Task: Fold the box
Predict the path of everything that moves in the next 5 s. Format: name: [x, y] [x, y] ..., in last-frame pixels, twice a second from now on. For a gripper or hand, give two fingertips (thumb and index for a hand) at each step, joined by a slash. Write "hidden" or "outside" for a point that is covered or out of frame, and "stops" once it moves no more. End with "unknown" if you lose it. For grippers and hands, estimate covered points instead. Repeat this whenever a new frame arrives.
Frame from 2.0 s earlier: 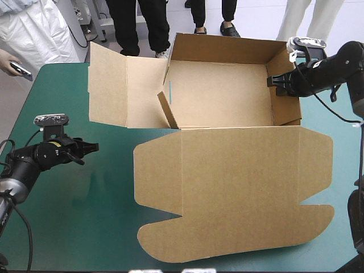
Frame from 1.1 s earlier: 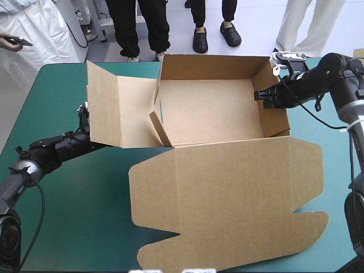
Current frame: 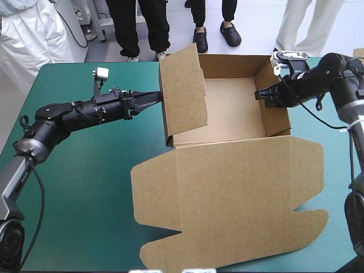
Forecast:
brown cardboard box: [225, 163] [229, 161] [226, 160] [222, 159] [214, 159] [211, 160] [202, 163] [191, 169] [194, 179] [196, 183] [202, 183]
left gripper: [163, 97]/[163, 94] [176, 94]/[175, 91] [175, 95]/[175, 92] [175, 98]/[173, 95] [172, 101]/[166, 99] [169, 102]/[161, 101] [162, 103]/[154, 102] [156, 109]/[149, 108] [159, 121]/[154, 120] [161, 126]/[156, 125] [169, 126]/[153, 124]
right gripper: [267, 105]/[274, 105] [269, 104]/[276, 104] [270, 104]/[277, 104] [268, 104]/[275, 104] [262, 105]/[269, 105] [261, 107]/[268, 107] [254, 113]/[261, 113] [244, 122]/[249, 122] [244, 131]/[249, 130] [244, 134]/[249, 134] [234, 125]/[252, 123]
human hand on the left: outside [4, 29]/[2, 39] outside outside outside outside outside outside outside [36, 63]/[31, 67] [20, 67]/[15, 69]

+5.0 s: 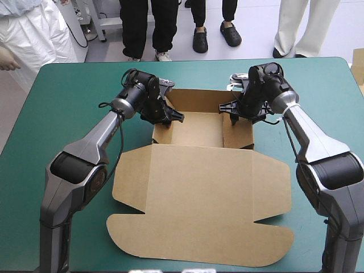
brown cardboard box: [202, 183] [204, 183] [204, 183] [204, 183] [204, 183] [204, 183] [206, 183] [220, 181] [258, 171] [285, 165] [295, 166]
left gripper: [169, 126]/[152, 123] [169, 116]/[148, 112] [141, 130]/[117, 123] [112, 144]/[85, 135] [90, 163]/[61, 151] [79, 190]/[51, 178] [71, 208]/[44, 195] stops
right gripper: [233, 124]/[253, 123] [237, 115]/[259, 114] [238, 111]/[260, 110] [240, 108]/[261, 106] [239, 110]/[261, 107] [234, 120]/[257, 118] [236, 126]/[252, 125] [258, 124]/[262, 123] [303, 117]/[307, 116] [336, 119]/[340, 118] [347, 130]/[356, 130]

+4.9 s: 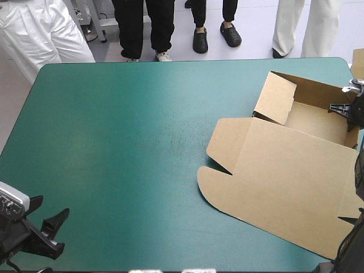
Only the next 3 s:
left gripper: [69, 209]/[43, 196] [68, 208]/[41, 196] [65, 207]/[39, 194] [63, 203]/[35, 191] [60, 200]/[32, 188] [52, 202]/[26, 190] [61, 210]/[38, 200]
right gripper: [349, 131]/[354, 130] [341, 128]/[361, 130] [349, 115]/[363, 119] [331, 98]/[353, 100] [315, 110]/[342, 110] [309, 176]/[334, 171] [305, 211]/[329, 204]

